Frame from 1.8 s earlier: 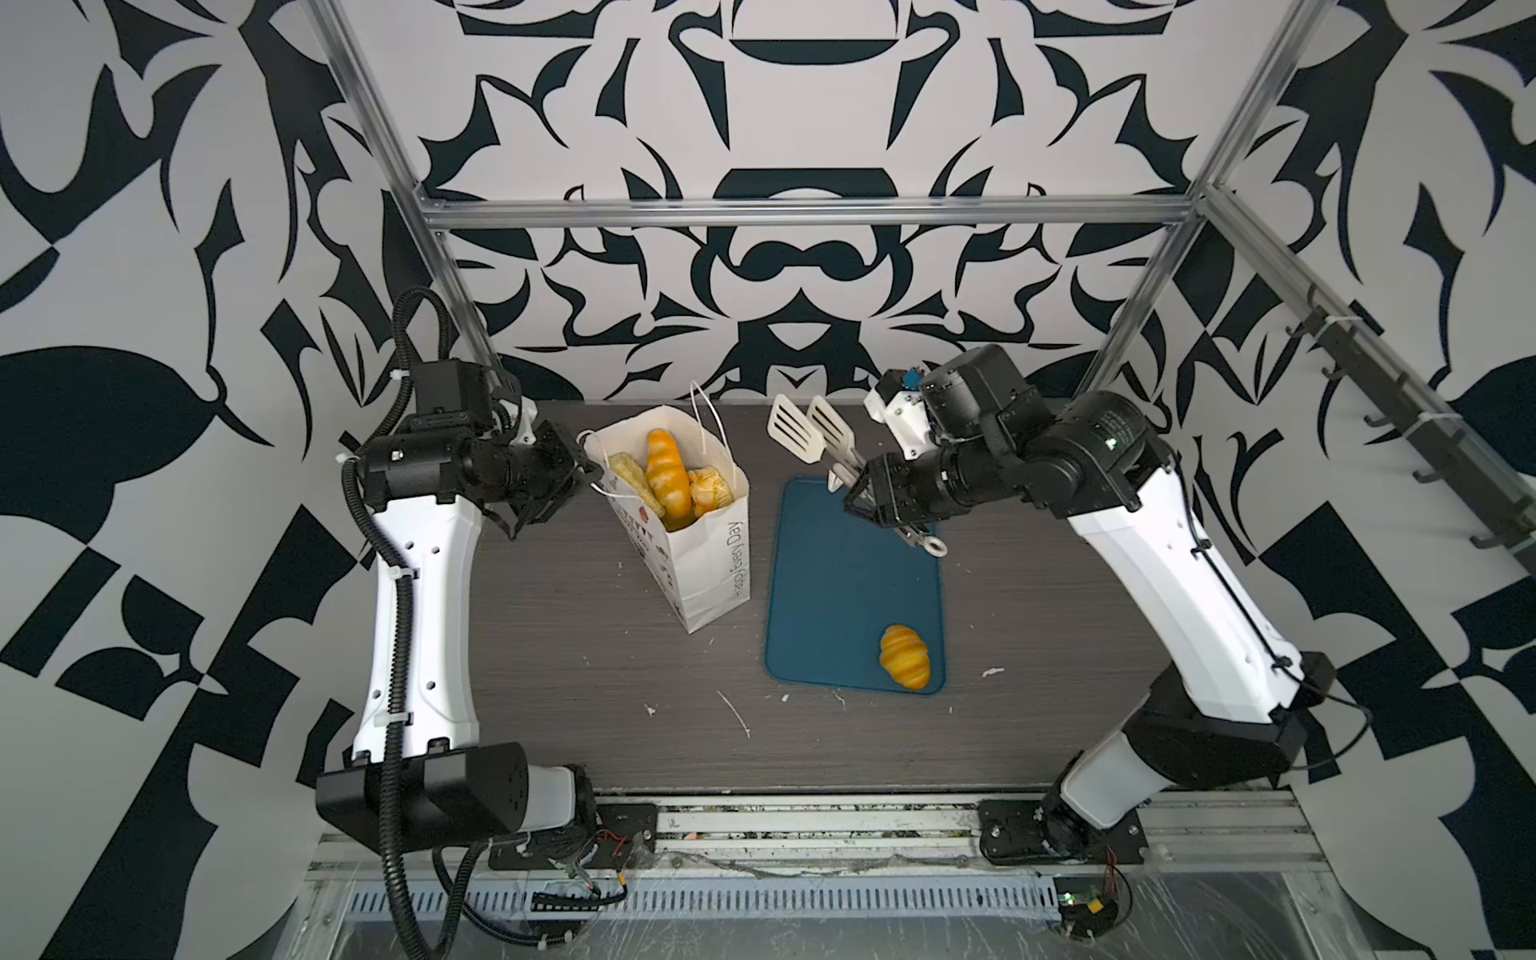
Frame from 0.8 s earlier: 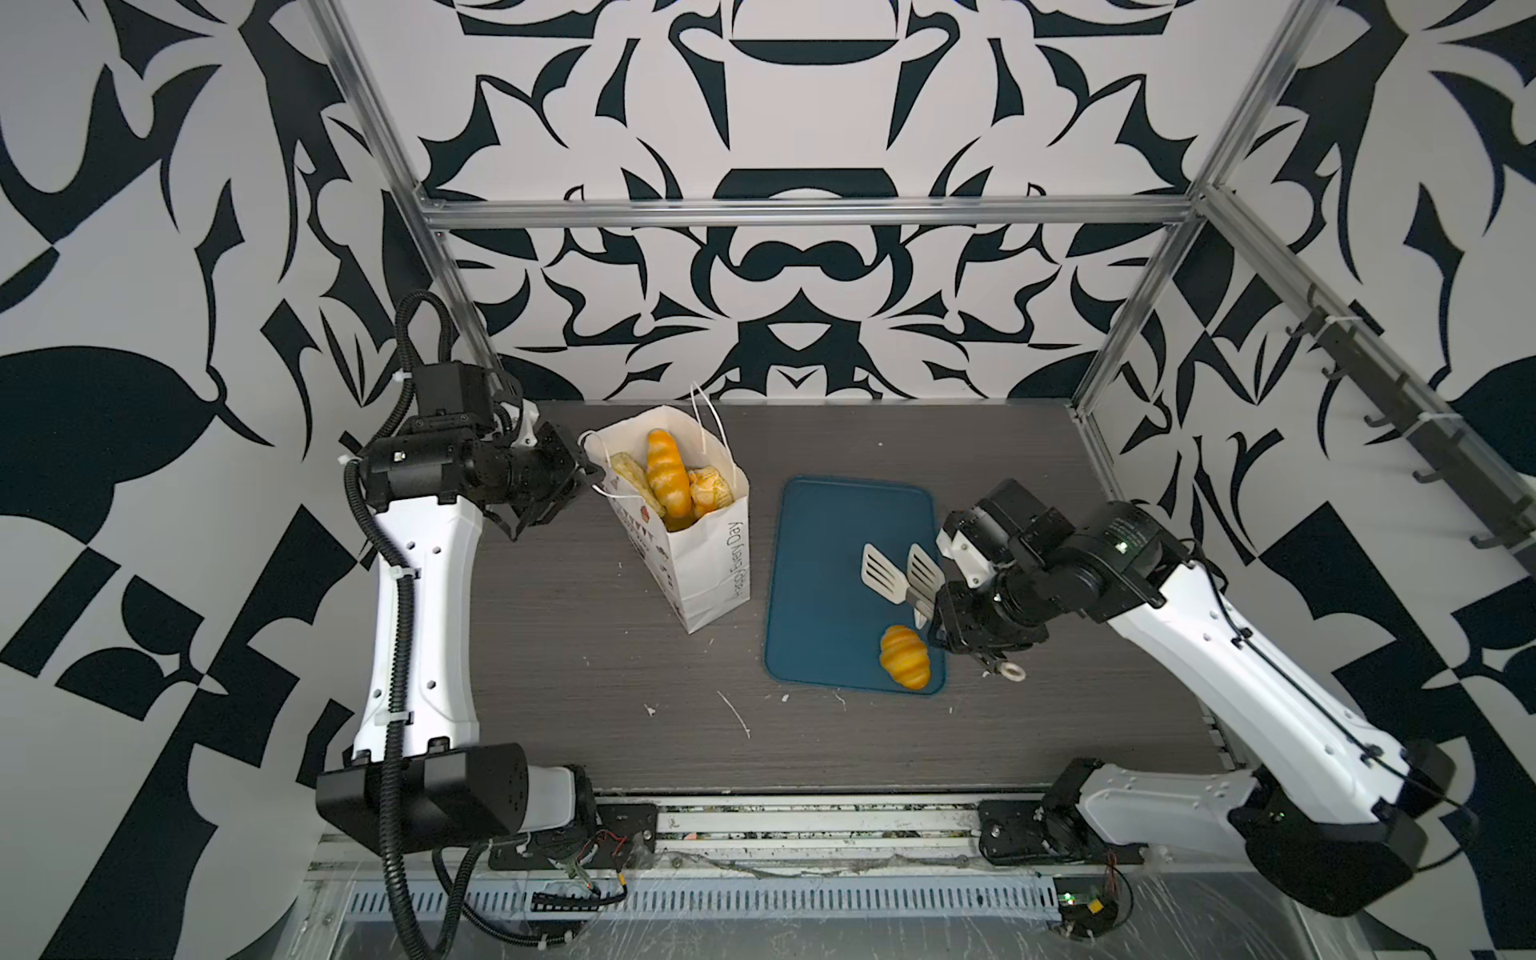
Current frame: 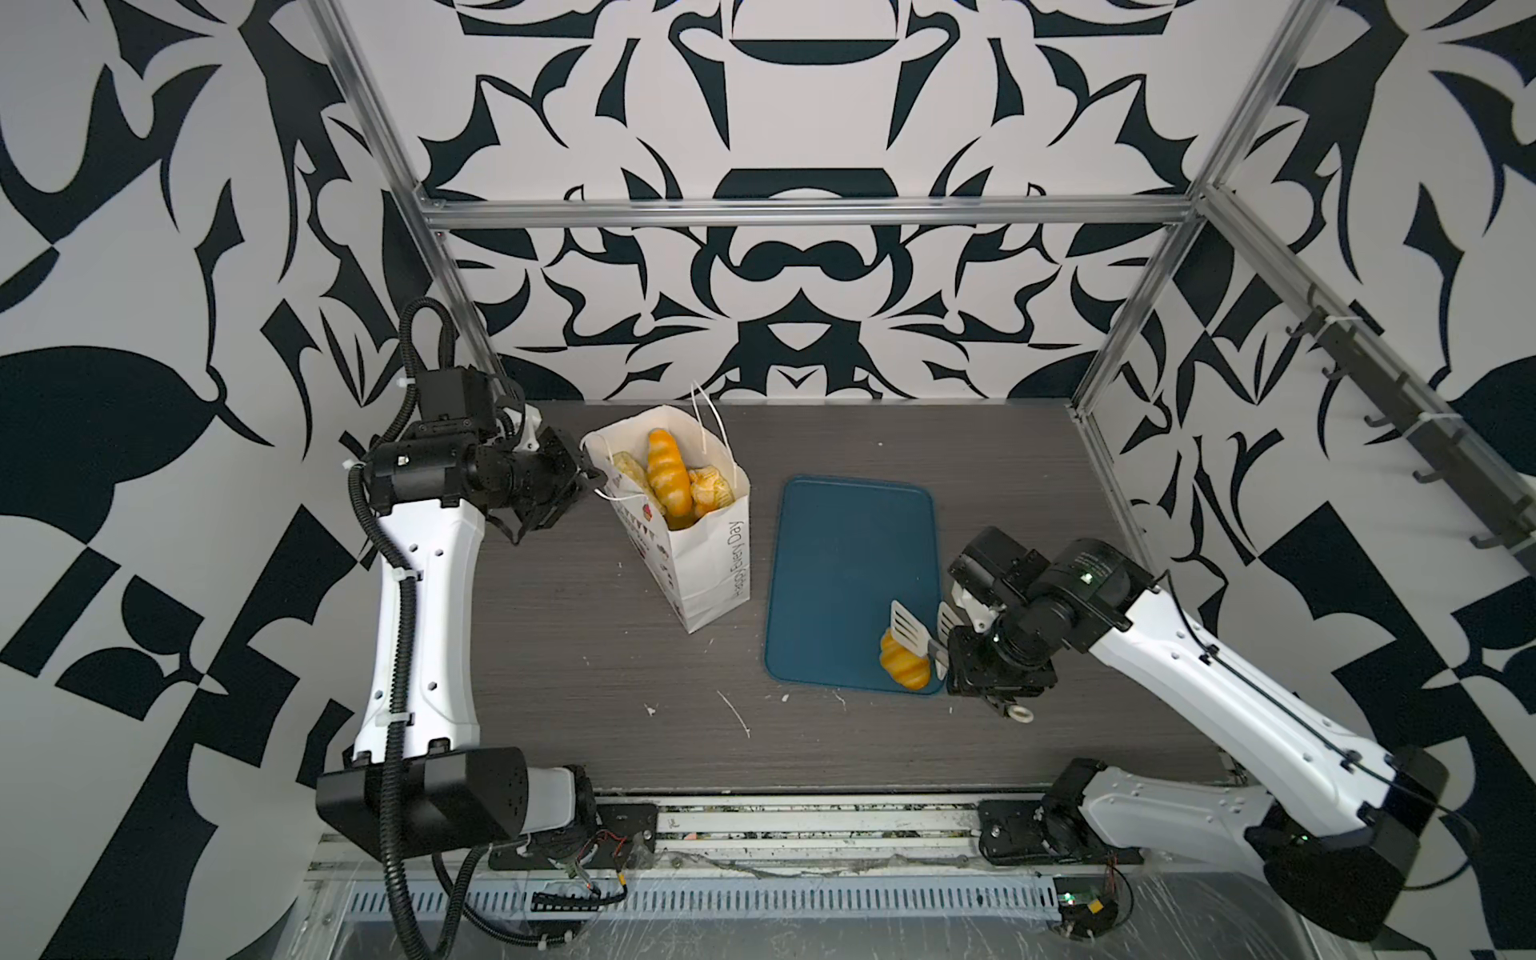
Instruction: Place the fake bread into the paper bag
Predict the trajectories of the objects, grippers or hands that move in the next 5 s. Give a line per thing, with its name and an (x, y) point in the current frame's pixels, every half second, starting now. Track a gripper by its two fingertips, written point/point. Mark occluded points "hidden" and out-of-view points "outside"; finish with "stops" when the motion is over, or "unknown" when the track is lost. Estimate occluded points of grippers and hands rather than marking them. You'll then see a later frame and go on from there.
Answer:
small striped bread roll: (905, 658) (905, 658) (905, 658) (905, 657) (900, 644) (878, 599) (843, 527) (826, 468) (809, 420) (772, 395) (716, 388)
white slotted tongs: (955, 658) (948, 667) (945, 672) (942, 675) (935, 663) (912, 619) (881, 557) (868, 506) (855, 467) (828, 452) (783, 449)
robot's right gripper: (950, 690)/(983, 690) (944, 699)/(977, 699) (935, 703)/(969, 702) (934, 710)/(968, 708) (939, 707)/(964, 705) (910, 654)/(932, 652) (877, 586)/(898, 584) (859, 528)/(879, 527) (853, 493)/(873, 493) (820, 481)/(841, 480) (779, 485)/(800, 480)

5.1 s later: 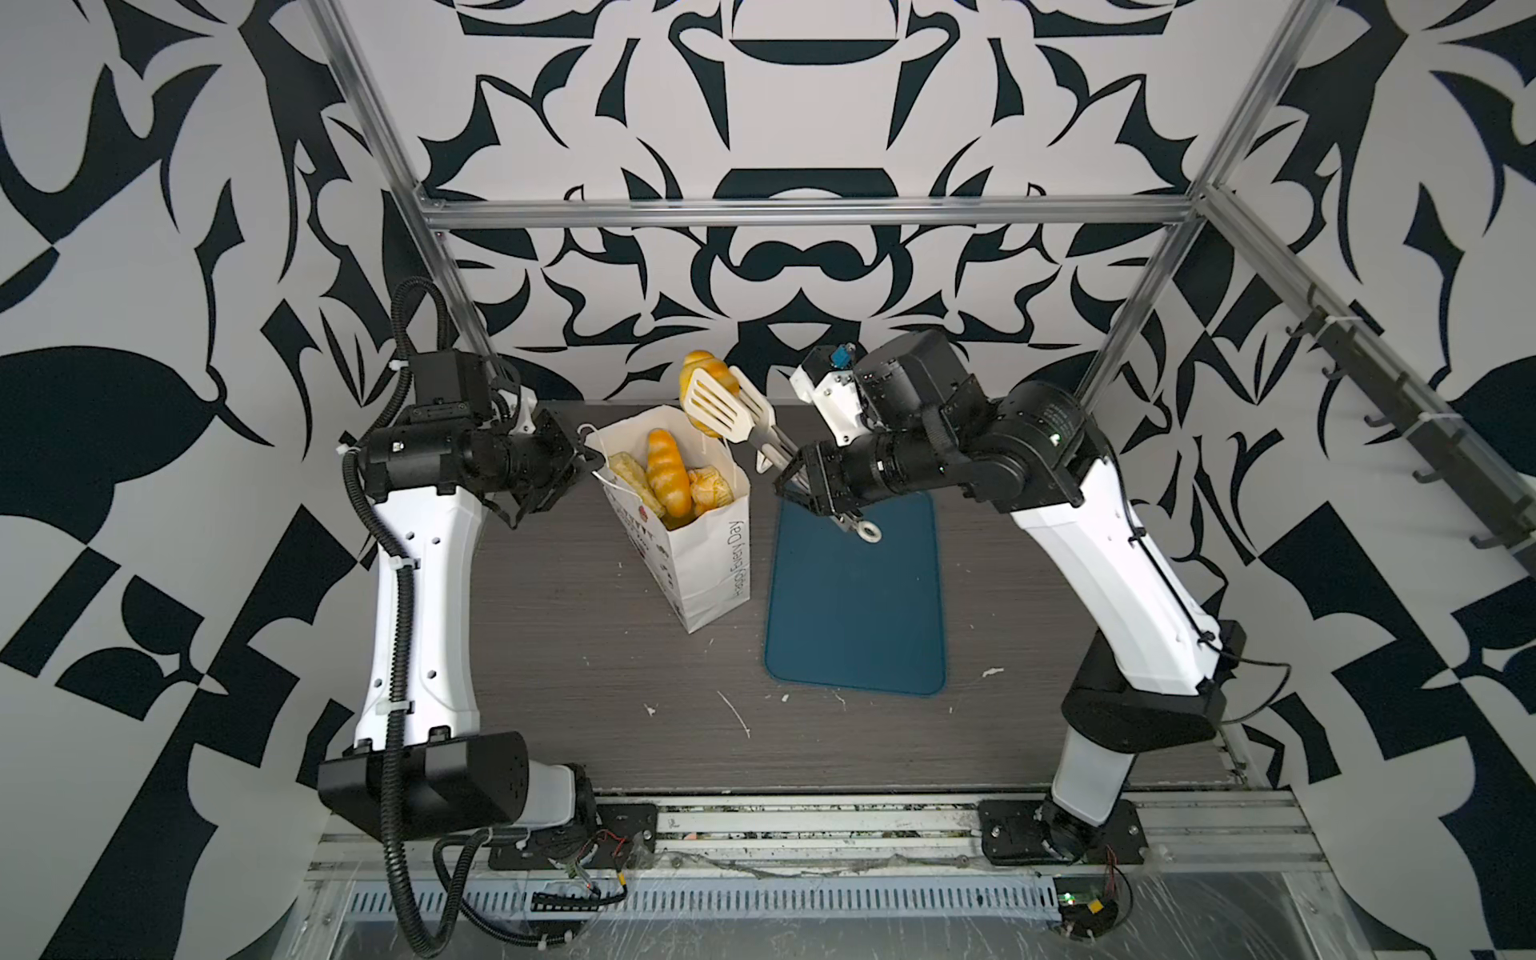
small striped bread roll: (708, 389) (674, 444) (686, 466) (685, 478) (683, 495) (681, 508) (680, 514) stops
white slotted tongs: (778, 449) (742, 490) (754, 504) (748, 511) (746, 512) (791, 500) (864, 481) (938, 462) (980, 472) (1006, 483) (1008, 505)
robot's left gripper: (602, 460)/(603, 459) (602, 460)/(603, 459) (602, 459)/(603, 458) (602, 459)/(603, 458) (602, 459)/(603, 458) (602, 459)/(603, 458) (591, 457)/(607, 437) (576, 488)/(616, 446) (566, 522)/(617, 481) (563, 554)/(618, 522) (555, 564)/(612, 535)
robot's right gripper: (776, 488)/(796, 483) (748, 523)/(768, 516) (754, 537)/(776, 529) (748, 545)/(774, 536) (746, 549)/(775, 537) (756, 527)/(783, 516) (841, 482)/(866, 477) (929, 480)/(955, 483) (969, 498)/(992, 507) (991, 500)/(1013, 511) (994, 532)/(1015, 543)

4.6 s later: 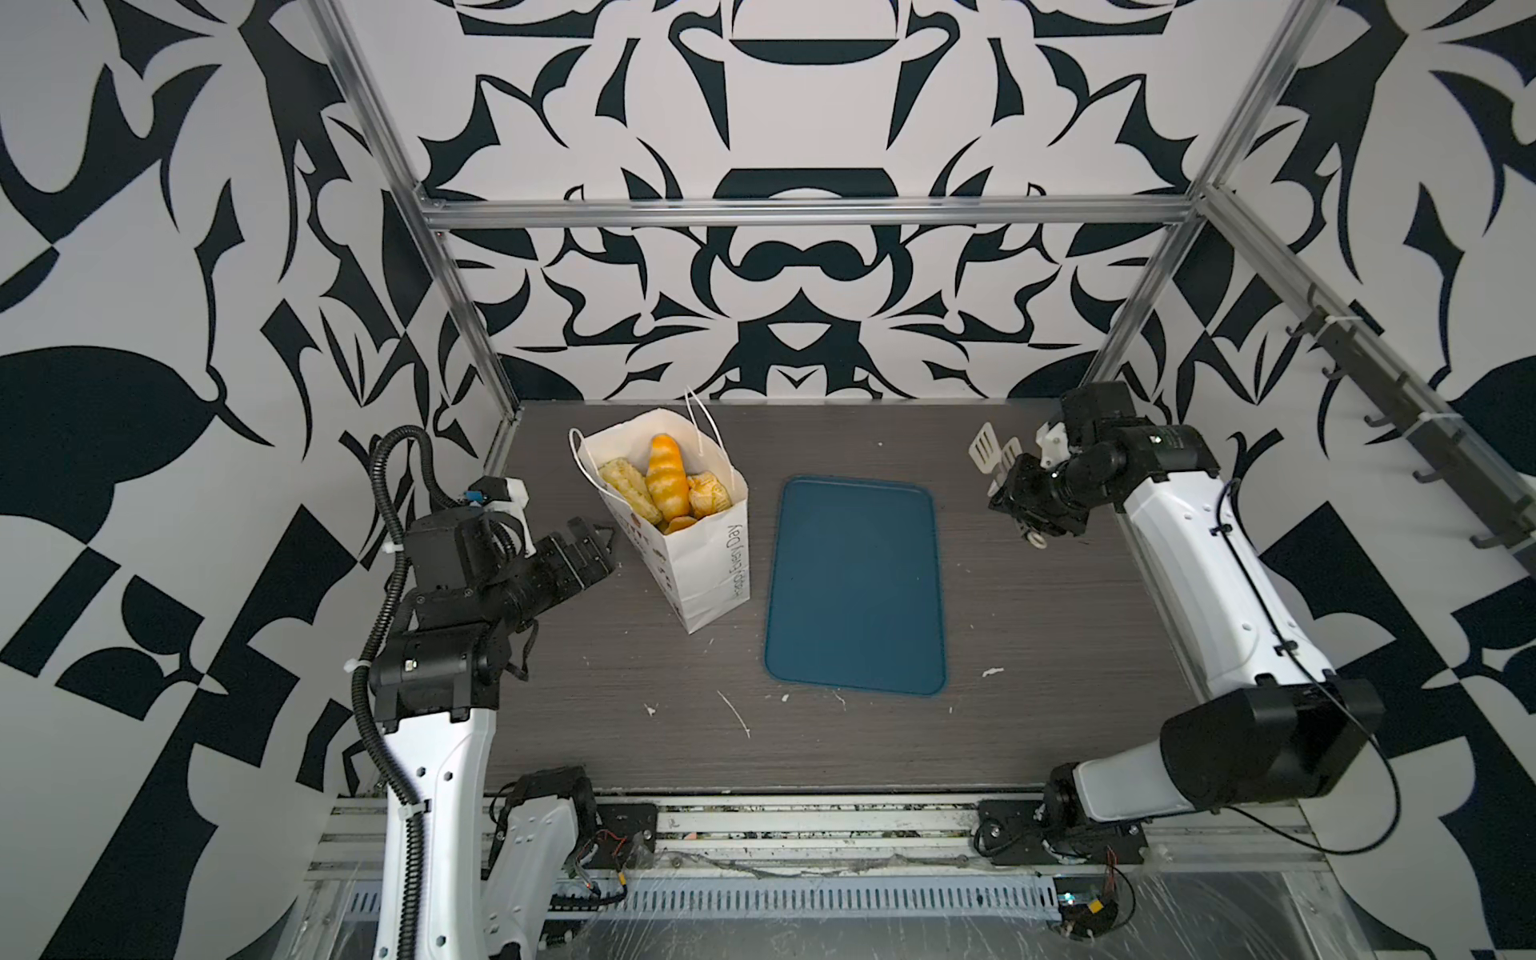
white slotted tongs: (1010, 485) (1007, 511) (1004, 536) (1000, 561) stops
robot's left gripper: (563, 558)/(618, 527) (556, 565)/(612, 536) (557, 570)/(612, 541) (550, 561)/(608, 535) (547, 553)/(607, 531) (546, 551)/(606, 530) (549, 553)/(610, 535) (559, 561)/(618, 548) (569, 567)/(627, 559) (580, 557)/(636, 557) (593, 545)/(645, 546)
robot's right gripper: (991, 504)/(1013, 516) (993, 539)/(1014, 549) (989, 559)/(1009, 568) (985, 586)/(1005, 593) (984, 599)/(1003, 605) (978, 601)/(1011, 611) (977, 597)/(1020, 610) (984, 568)/(1027, 584) (993, 547)/(1035, 562) (1000, 559)/(1047, 567) (1010, 555)/(1061, 557)

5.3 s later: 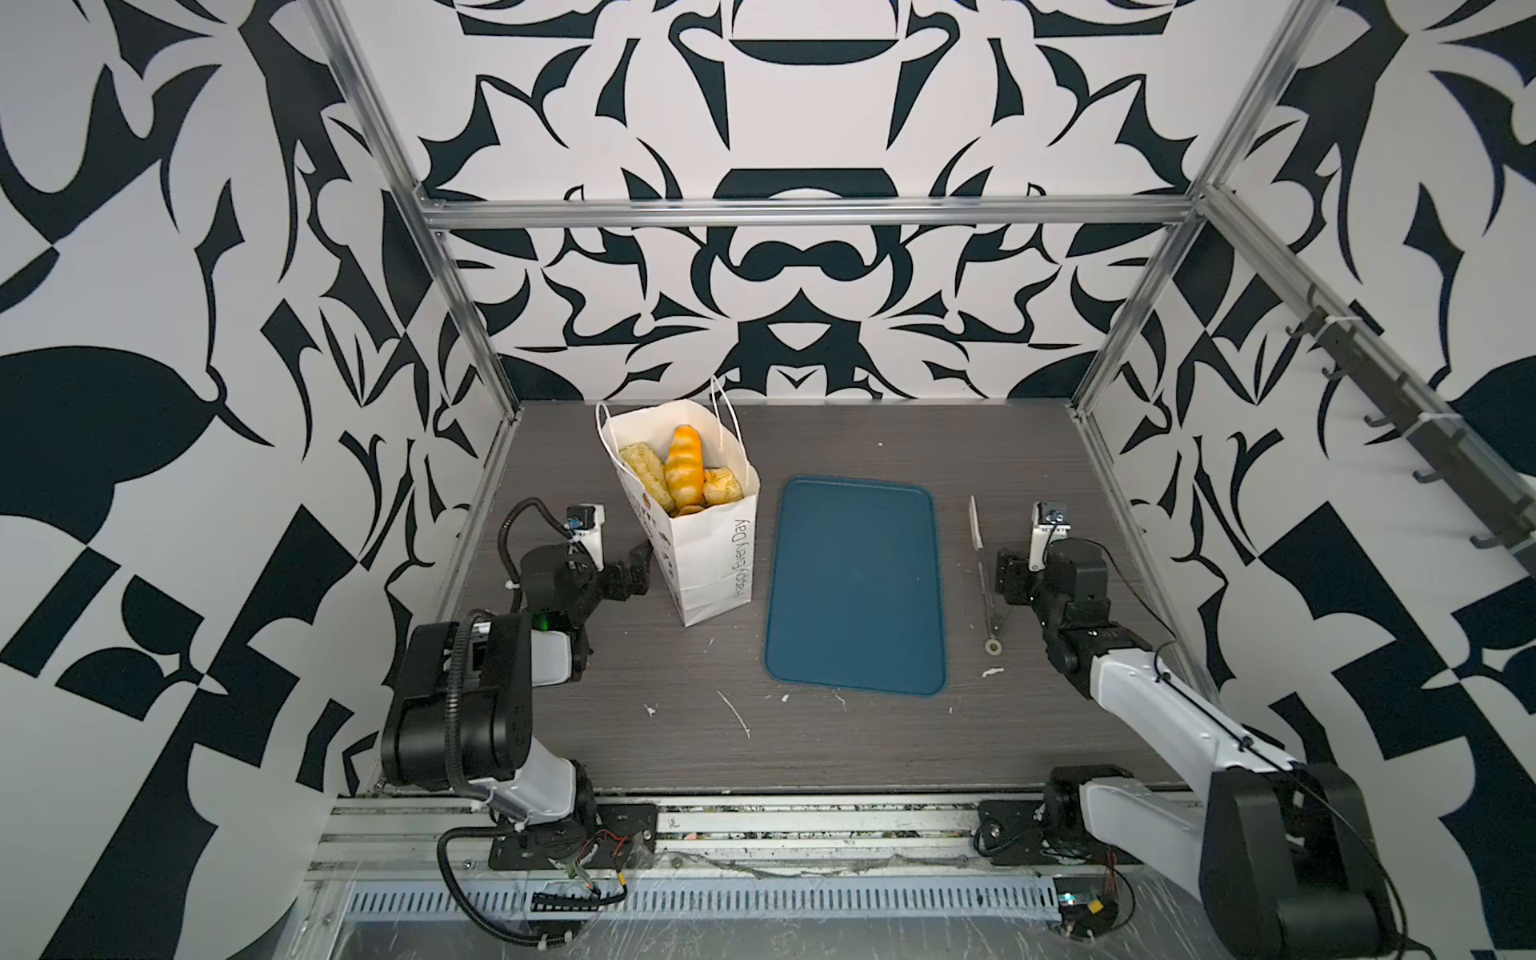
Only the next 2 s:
robot's right gripper: (1006, 552)/(1056, 554) (994, 549)/(1041, 551) (975, 551)/(1018, 551) stops

